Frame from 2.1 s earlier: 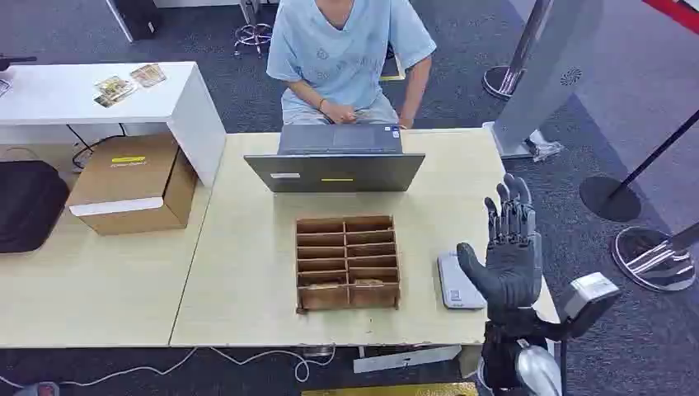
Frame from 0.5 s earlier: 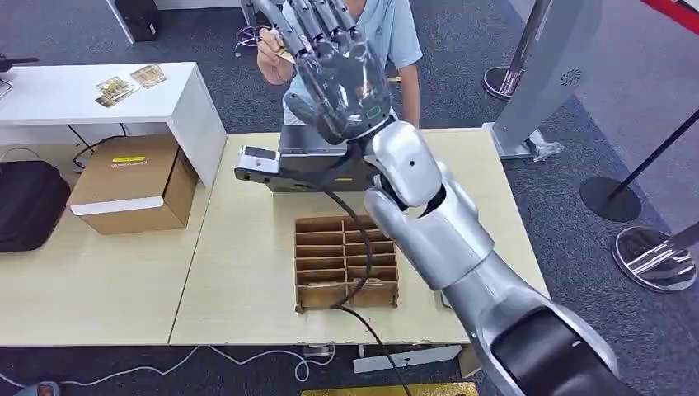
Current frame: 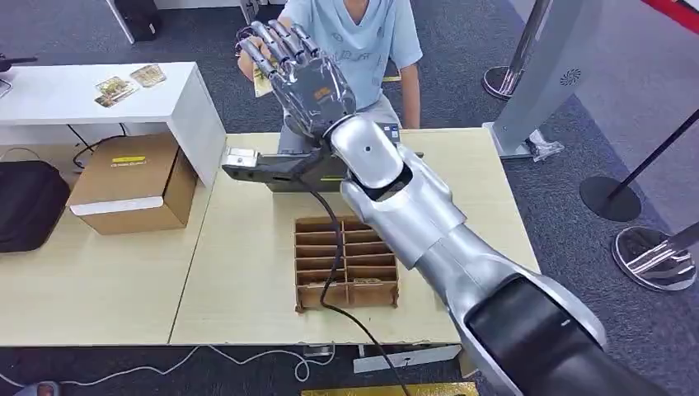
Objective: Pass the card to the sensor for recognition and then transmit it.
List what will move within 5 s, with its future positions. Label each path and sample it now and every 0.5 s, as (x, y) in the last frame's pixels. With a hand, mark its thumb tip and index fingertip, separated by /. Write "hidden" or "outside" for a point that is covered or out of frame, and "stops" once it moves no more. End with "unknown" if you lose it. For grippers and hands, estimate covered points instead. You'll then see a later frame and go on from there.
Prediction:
yellow patterned card: (266, 81) (282, 86) hidden (395, 68) (415, 106) (447, 171) (465, 214) (464, 239) (481, 265) (494, 277) (482, 270)
five-fingered robot hand: (287, 113)/(242, 44) (283, 92)/(265, 63) (287, 76)/(277, 58) (357, 70)/(351, 55) (426, 105)/(424, 91) (464, 161)/(467, 146) (481, 202)/(484, 189) (477, 231)/(480, 217) (494, 258)/(498, 245) (503, 270)/(507, 259) (493, 264)/(497, 254)
human hand on the left: (263, 66)/(262, 54) (274, 79)/(270, 72) (282, 76)/(277, 86) (312, 100)/(310, 109) (328, 117)/(326, 125) (325, 118)/(322, 127) stops

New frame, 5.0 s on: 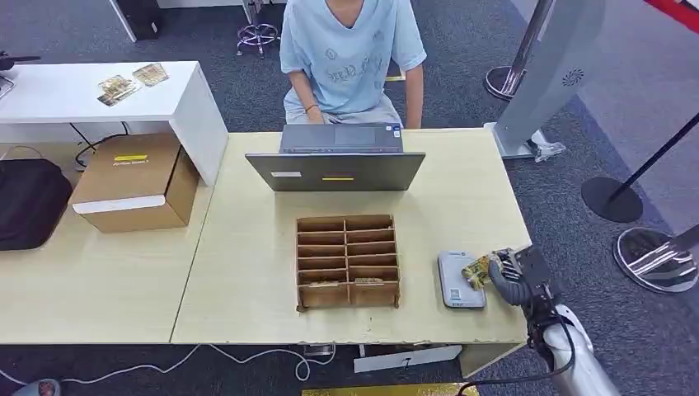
yellow patterned card: (482, 270) (478, 269) (464, 271) (459, 269) (462, 261) (487, 238) (510, 227) (505, 222) (499, 218) (505, 214) hidden
five-fingered robot hand: (493, 264)/(497, 254) (488, 261)/(491, 253) (472, 263)/(478, 253) (466, 260)/(473, 251) (470, 254)/(476, 244) (497, 236)/(503, 225) (519, 229)/(524, 217) (511, 225)/(515, 214) (503, 221)/(507, 210) (487, 221)/(487, 209) (465, 209)/(464, 197)

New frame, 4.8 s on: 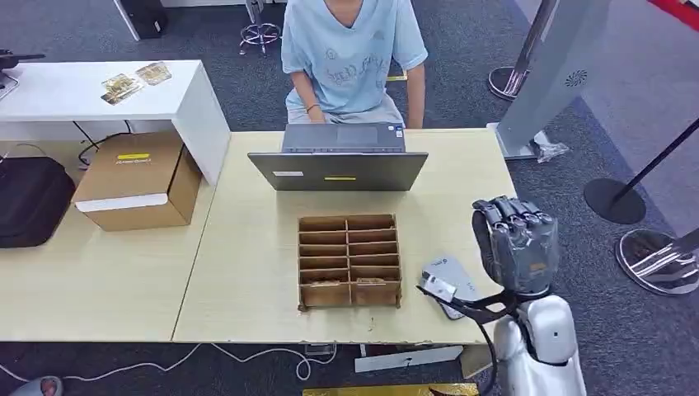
yellow patterned card: hidden (438, 189) (416, 163) (379, 119) (341, 75) (353, 52) (383, 46) (387, 45) (371, 48) (272, 47) (174, 45)
five-fingered robot hand: (478, 216)/(477, 203) (445, 200)/(443, 188) (411, 167)/(407, 152) (376, 122)/(370, 103) (342, 77)/(333, 55) (357, 55)/(346, 31) (389, 51)/(378, 25) (395, 52)/(383, 20) (407, 59)/(392, 14) (487, 87)/(486, 43) (567, 114)/(581, 72)
human hand on the left: (327, 118)/(323, 127) (325, 118)/(322, 127) (324, 118)/(320, 126) (323, 117)/(319, 125) (322, 116)/(318, 124) (328, 97)/(331, 108) (346, 72)/(352, 86) (377, 64)/(384, 83) (364, 58)/(368, 76) (274, 49)/(272, 58) (184, 41)/(175, 40)

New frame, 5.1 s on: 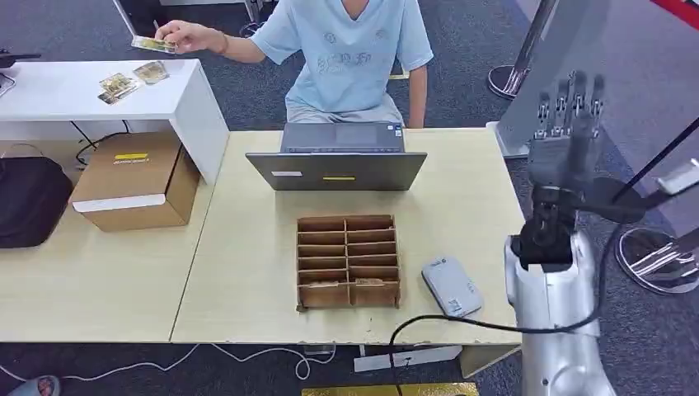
yellow patterned card: (154, 45) (159, 66) stops
five-fingered robot hand: (583, 119)/(600, 78) (571, 264)/(621, 195) (437, 281)/(466, 223) (390, 297)/(404, 238) (378, 306)/(382, 246) (375, 314)/(374, 254) (379, 321)/(381, 262) (378, 321)/(381, 261) (371, 319)/(372, 260) (371, 319)/(372, 260) (374, 313)/(376, 256)
human hand on the left: (166, 39)/(156, 36) (165, 53)/(156, 49) (167, 51)/(157, 47) (276, 86)/(276, 91) (319, 110)/(319, 118) (327, 118)/(325, 127) (327, 118)/(325, 127) (327, 118)/(325, 127) (327, 118)/(325, 127) (330, 117)/(328, 125) outside
human hand on the right: outside outside outside outside outside outside outside outside outside (398, 125)/(401, 133) (368, 97)/(362, 108)

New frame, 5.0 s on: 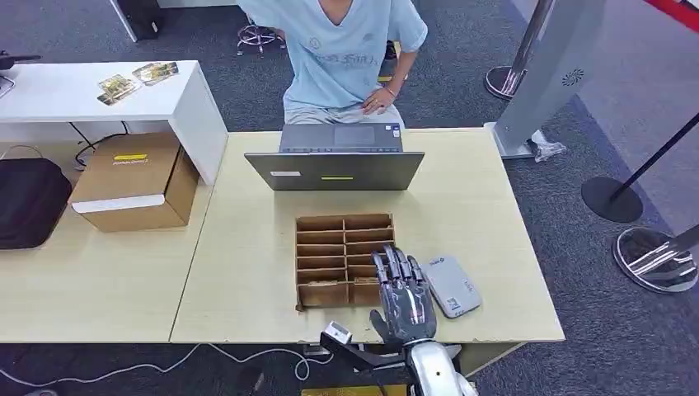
five-fingered robot hand: (374, 313)/(376, 256) (373, 309)/(375, 253) (372, 306)/(375, 250) (371, 305)/(375, 249) stops
human hand on the left: outside outside outside outside outside outside outside outside (312, 117)/(309, 126) (351, 116)/(350, 125) (351, 117)/(348, 126)
human hand on the right: (368, 97)/(362, 108) (367, 99)/(360, 109) (365, 100)/(358, 110) (362, 101)/(355, 110) (360, 101)/(352, 110) (361, 101)/(353, 110) (365, 101)/(358, 110) (369, 102)/(363, 110) (360, 108)/(356, 118) (349, 115)/(346, 123) (347, 116)/(344, 125)

